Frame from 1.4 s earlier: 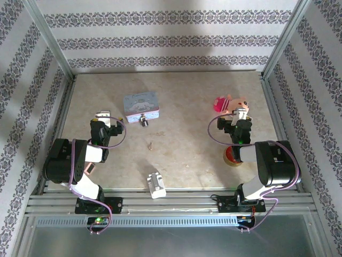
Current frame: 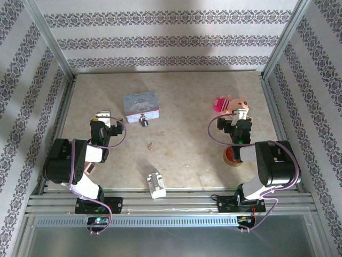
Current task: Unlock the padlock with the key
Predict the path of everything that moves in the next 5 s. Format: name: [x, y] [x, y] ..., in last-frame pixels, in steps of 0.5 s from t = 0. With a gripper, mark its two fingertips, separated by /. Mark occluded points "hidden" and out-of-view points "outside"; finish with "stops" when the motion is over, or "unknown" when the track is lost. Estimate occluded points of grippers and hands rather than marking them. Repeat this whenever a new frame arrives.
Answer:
small metal key: [150, 146] [150, 146] [150, 146] [150, 146] [150, 146] hidden hidden hidden hidden hidden [156, 130]
robot's left gripper: [100, 119]/[119, 119] [100, 119]/[119, 119] [91, 114]/[110, 112] [83, 113]/[102, 107] [85, 123]/[101, 113] [87, 127]/[102, 116] [88, 127]/[103, 116] [89, 127]/[104, 116] [91, 125]/[105, 115] [107, 122]/[119, 113] [138, 126]/[145, 123]
robot's right gripper: [223, 116]/[241, 117] [223, 115]/[241, 116] [223, 107]/[243, 109] [188, 114]/[208, 111] [157, 133]/[170, 129] [154, 147]/[161, 146] [148, 148]/[154, 147] [151, 149]/[153, 149] [157, 148]/[157, 148] [158, 136]/[158, 136] [158, 131]/[159, 130]

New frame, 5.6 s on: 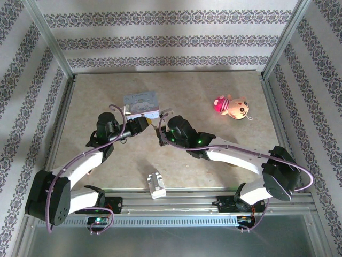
small metal key: [154, 127] [154, 126] [154, 126] [153, 125] [153, 123] [153, 122] [153, 121] [153, 120] [159, 122] [165, 125] [167, 130]
robot's left gripper: [148, 123]/[151, 121] [151, 123]/[153, 122] [153, 121]/[153, 121] [152, 118]/[152, 118] [154, 115]/[154, 115] [153, 115]/[153, 115] [153, 115]/[153, 115] [153, 115]/[153, 115] [139, 112]/[148, 112] [132, 118]/[147, 114] [137, 125]/[151, 124]
robot's right gripper: [158, 129]/[158, 129] [156, 129]/[156, 129] [156, 129]/[158, 128] [163, 130]/[170, 127] [153, 128]/[158, 125] [153, 122]/[155, 120] [154, 124]/[155, 123] [155, 123]/[155, 123] [160, 124]/[161, 124] [167, 129]/[167, 129] [169, 133]/[169, 133]

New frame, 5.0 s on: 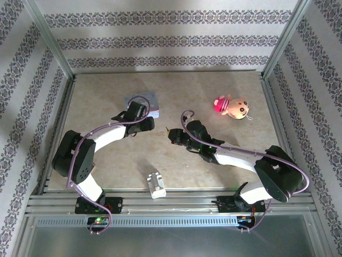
small metal key: [167, 130] [167, 130] [167, 130] [167, 130] [167, 130] [168, 131] [169, 133] [170, 136] [170, 141] [166, 143] [163, 142]
light blue tin box: [142, 107] [142, 107] [142, 107] [142, 107] [142, 107] [142, 107] [143, 108] [144, 110] [148, 115] stops
robot's left gripper: [137, 125]/[151, 123] [136, 126]/[147, 125] [138, 122]/[151, 121] [137, 121]/[148, 120] [139, 121]/[146, 120] [139, 121]/[147, 121] [141, 120]/[146, 120] [147, 124]/[152, 124] [154, 129]/[159, 128] [155, 132]/[160, 131] [157, 134]/[161, 132]
robot's right gripper: [169, 133]/[169, 133] [169, 133]/[169, 133] [169, 133]/[169, 133] [169, 133]/[169, 133] [169, 133]/[169, 133] [167, 133]/[168, 133] [168, 134]/[168, 134] [172, 139]/[172, 139] [170, 145]/[170, 145] [167, 146]/[167, 146] [163, 143]/[163, 143]

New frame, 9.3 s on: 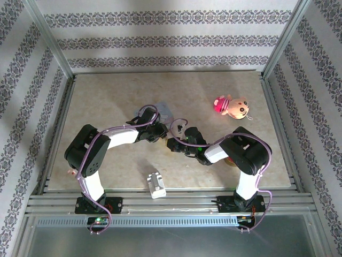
robot's right gripper: [167, 142]/[167, 142] [168, 142]/[168, 142] [167, 141]/[167, 141] [168, 141]/[168, 141] [169, 140]/[169, 140] [169, 140]/[169, 140] [169, 140]/[169, 140] [168, 139]/[168, 139] [167, 138]/[167, 138] [166, 137]/[166, 137] [167, 134]/[167, 134]

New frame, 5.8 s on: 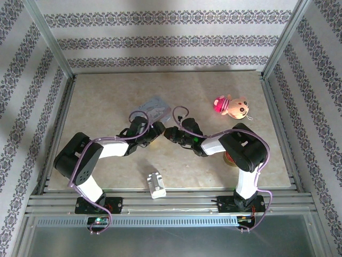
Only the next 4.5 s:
small metal key: [162, 133] [157, 133] [154, 133] [153, 134] [153, 133] [153, 133] [151, 134] [148, 135] hidden hidden
robot's left gripper: [154, 135]/[163, 128] [145, 130]/[152, 123] [147, 133]/[152, 127] [149, 133]/[153, 128] [150, 131]/[152, 129] [150, 131]/[151, 130] [150, 133]/[151, 132] stops
robot's right gripper: [164, 133]/[164, 133] [157, 135]/[157, 135] [154, 135]/[154, 135] [153, 135]/[153, 135] [153, 135]/[153, 135] [154, 133]/[157, 135] [151, 137]/[155, 136] stops

